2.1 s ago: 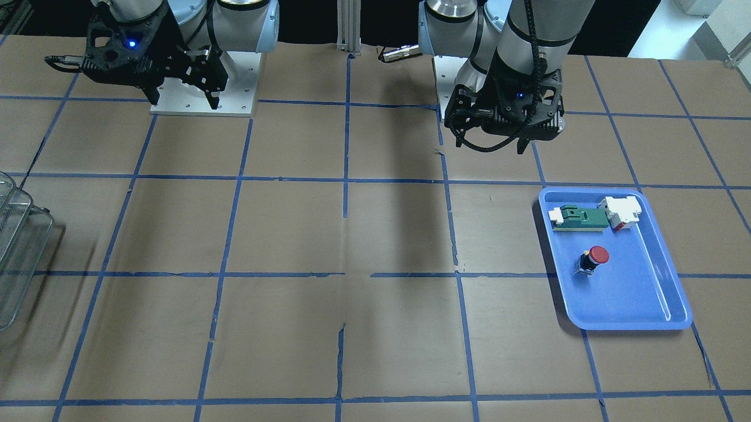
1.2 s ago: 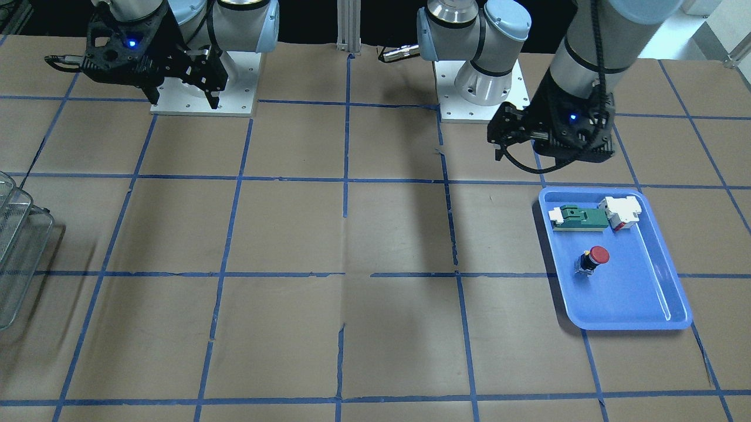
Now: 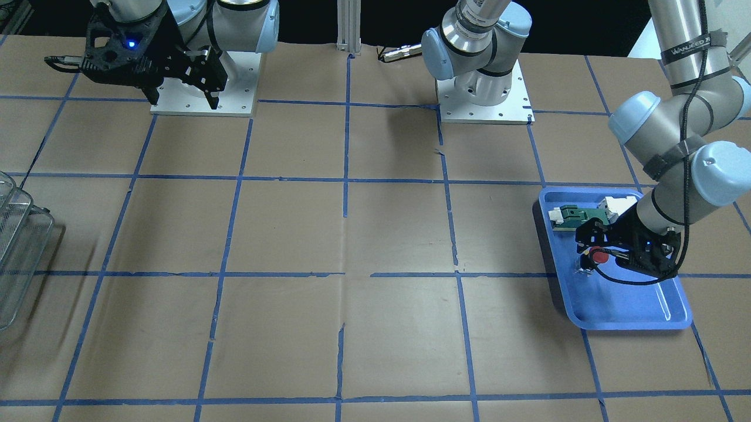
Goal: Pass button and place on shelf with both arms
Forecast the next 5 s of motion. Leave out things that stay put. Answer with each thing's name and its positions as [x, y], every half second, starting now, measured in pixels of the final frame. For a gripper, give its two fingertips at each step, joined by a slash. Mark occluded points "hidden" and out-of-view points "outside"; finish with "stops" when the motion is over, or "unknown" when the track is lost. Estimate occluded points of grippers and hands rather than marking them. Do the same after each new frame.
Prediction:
red-capped push button: [593, 259] [593, 259] [571, 255] [509, 244] [444, 229] [366, 184] [288, 140] [254, 120] [247, 116] [243, 111] [241, 107]
robot's left gripper: [621, 263]/[578, 251] [607, 263]/[570, 252] [599, 261]/[581, 255] [557, 246]/[540, 239] [450, 234]/[435, 222] [331, 181]/[318, 160] [279, 135]/[266, 111] [255, 129]/[241, 105] [253, 125]/[237, 100] [250, 117]/[233, 93] [247, 115]/[230, 91]
robot's right gripper: [211, 105]/[156, 100] [213, 102]/[157, 99] [213, 96]/[157, 111] [220, 101]/[170, 130] [221, 109]/[181, 148] [214, 111]/[182, 155] [219, 107]/[189, 151] [226, 103]/[201, 146] [229, 83]/[204, 123] [226, 88]/[204, 123] [232, 86]/[206, 120]

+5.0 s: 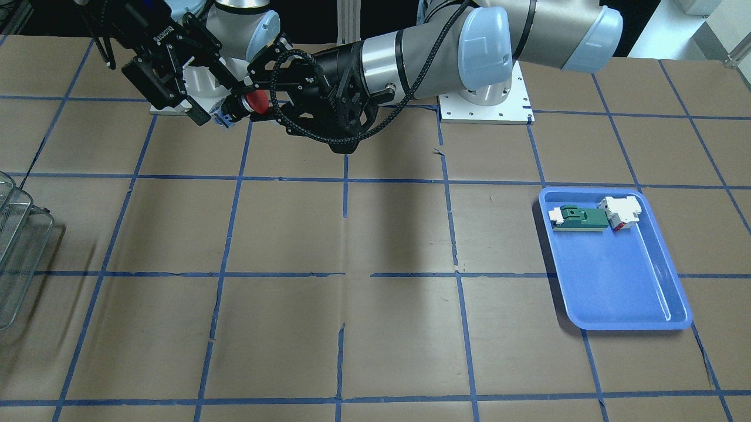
red-capped push button: [241, 107] [241, 106] [241, 106] [239, 99] [238, 91] [236, 84] stops
robot's left gripper: [247, 115]/[230, 91] [247, 115]/[230, 92] [246, 114]/[230, 90] [246, 109]/[229, 84] [246, 101]/[229, 77] [244, 90]/[228, 65] stops
robot's right gripper: [232, 87]/[206, 120] [236, 81]/[209, 115] [244, 87]/[219, 121] [246, 84]/[220, 118] [245, 86]/[220, 117] [244, 84]/[217, 115] [244, 83]/[215, 116] [244, 80]/[214, 113] [245, 78]/[213, 112] [244, 84]/[218, 112] [240, 92]/[225, 109]

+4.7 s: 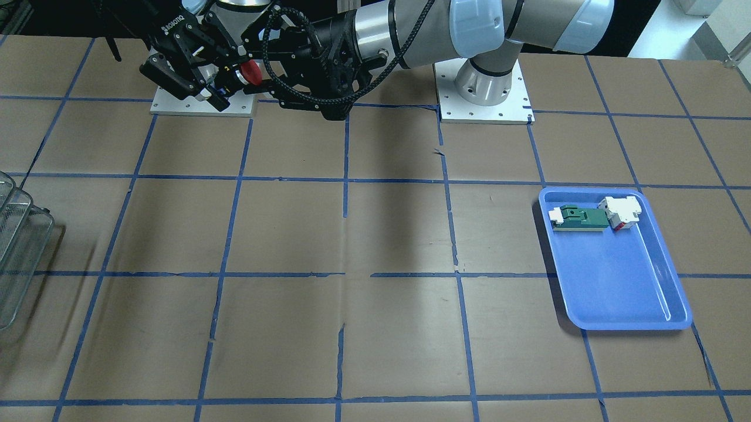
red-capped push button: [232, 80] [232, 79] [215, 90] hidden hidden hidden hidden hidden hidden hidden hidden
robot's left gripper: [240, 88]/[224, 62] [241, 86]/[223, 59] [262, 98]/[222, 42] [360, 135]/[306, 105] [482, 152]/[424, 148] [499, 155]/[440, 151] stops
robot's right gripper: [242, 90]/[223, 110] [240, 92]/[225, 109] [230, 99]/[214, 115] [155, 134]/[132, 150] [48, 171]/[19, 186] outside outside outside outside outside [87, 124]/[36, 117]

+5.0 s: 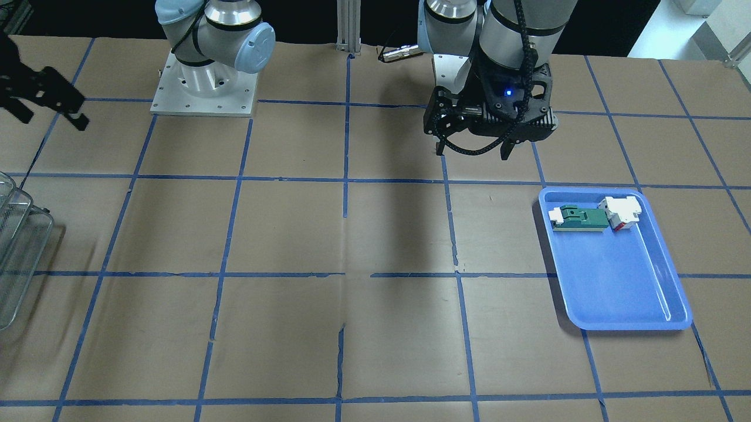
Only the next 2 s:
robot's right gripper: [82, 125]/[31, 118] [197, 105]/[144, 94] [224, 117]/[171, 107] [210, 127]/[158, 116] [209, 125]/[157, 114]

